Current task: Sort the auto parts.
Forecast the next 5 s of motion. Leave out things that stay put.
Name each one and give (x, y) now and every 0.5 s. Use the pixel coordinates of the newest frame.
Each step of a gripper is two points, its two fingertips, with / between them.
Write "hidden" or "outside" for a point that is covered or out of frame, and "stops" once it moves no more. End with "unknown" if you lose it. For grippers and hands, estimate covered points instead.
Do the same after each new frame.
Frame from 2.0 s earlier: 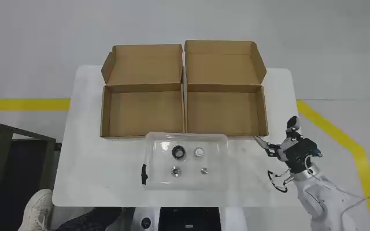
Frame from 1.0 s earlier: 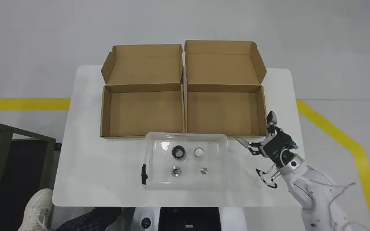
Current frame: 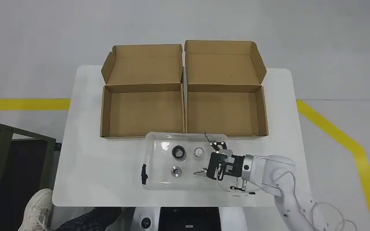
small white-capped bottle: (199, 153) (198, 154) (198, 155) (197, 155) (196, 154) (201, 139) (216, 124) (217, 117) (211, 107) (203, 101) (200, 100)
robot's right gripper: (194, 176)/(204, 135) (193, 180)/(199, 141) (192, 168)/(196, 146) (192, 159)/(195, 147) (189, 160)/(193, 146) (196, 143)/(202, 128) (212, 127)/(219, 114) (213, 120)/(221, 109) (206, 106)/(215, 96) (194, 101)/(202, 92) (191, 100)/(199, 91)

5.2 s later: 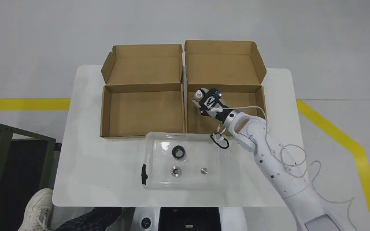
robot's right gripper: (192, 100)/(199, 91) (188, 110)/(211, 85) (191, 120)/(212, 88) (195, 153)/(209, 112) (194, 176)/(203, 134) (197, 183)/(203, 142) (203, 186)/(206, 146) (203, 185)/(205, 146) (204, 183)/(204, 148) (203, 179)/(202, 156) (202, 173)/(202, 166)

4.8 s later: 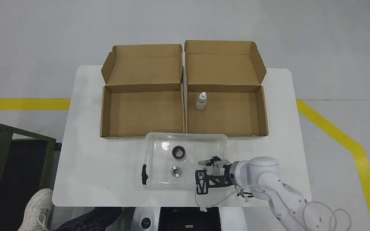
small metal fitting: (204, 171) (202, 169) (189, 162) (177, 148) (181, 141) (184, 133) (189, 126) (198, 120) (207, 115) (210, 114) (210, 113)
robot's right gripper: (203, 177)/(202, 160) (199, 170)/(199, 166) (188, 165)/(188, 160) (178, 152)/(179, 146) (182, 136)/(183, 130) (188, 130)/(190, 124) (188, 130)/(190, 124) (193, 122)/(195, 117) (209, 116)/(211, 112) (206, 111)/(208, 109) (207, 113)/(209, 111)

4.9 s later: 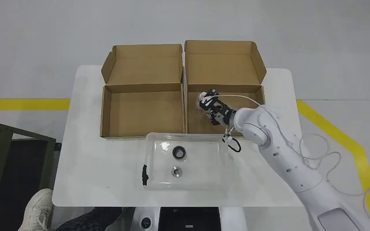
robot's right gripper: (207, 114)/(209, 111) (201, 121)/(217, 101) (196, 128)/(218, 97) (176, 152)/(192, 114) (169, 173)/(175, 132) (171, 180)/(175, 140) (173, 177)/(177, 141) (173, 169)/(178, 140) (173, 167)/(179, 141) (173, 159)/(176, 145) (171, 161)/(174, 147)

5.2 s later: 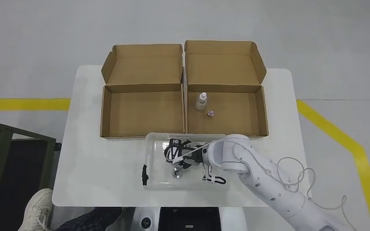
large dark metal cylinder: (172, 153) (171, 153) (175, 148) (180, 141) (186, 133) (186, 127) (179, 127) (153, 105) (140, 106) (132, 122) (129, 131)
robot's right gripper: (170, 162)/(172, 147) (167, 164)/(169, 148) (172, 158)/(174, 142) (177, 152)/(179, 135) (182, 141)/(185, 126) (187, 132)/(190, 117) (188, 123)/(191, 111) (175, 112)/(175, 112) (172, 125)/(172, 124) (172, 155)/(174, 138) (178, 175)/(178, 154)

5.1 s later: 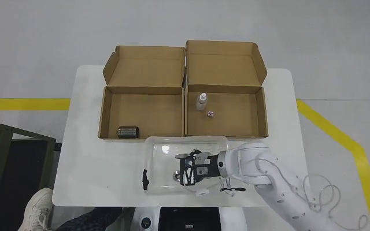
silver metal bushing: (178, 176) hidden hidden hidden (173, 167) (172, 163) (176, 151) (188, 138) (193, 132) (192, 126) (187, 120)
robot's right gripper: (179, 177)/(178, 156) (181, 185)/(179, 156) (180, 188)/(178, 156) (178, 187)/(176, 161) (172, 179)/(171, 168) (166, 172)/(166, 160) (173, 158)/(173, 145) (187, 142)/(188, 128) (193, 137)/(194, 123) (190, 130)/(193, 118) (177, 121)/(181, 110)

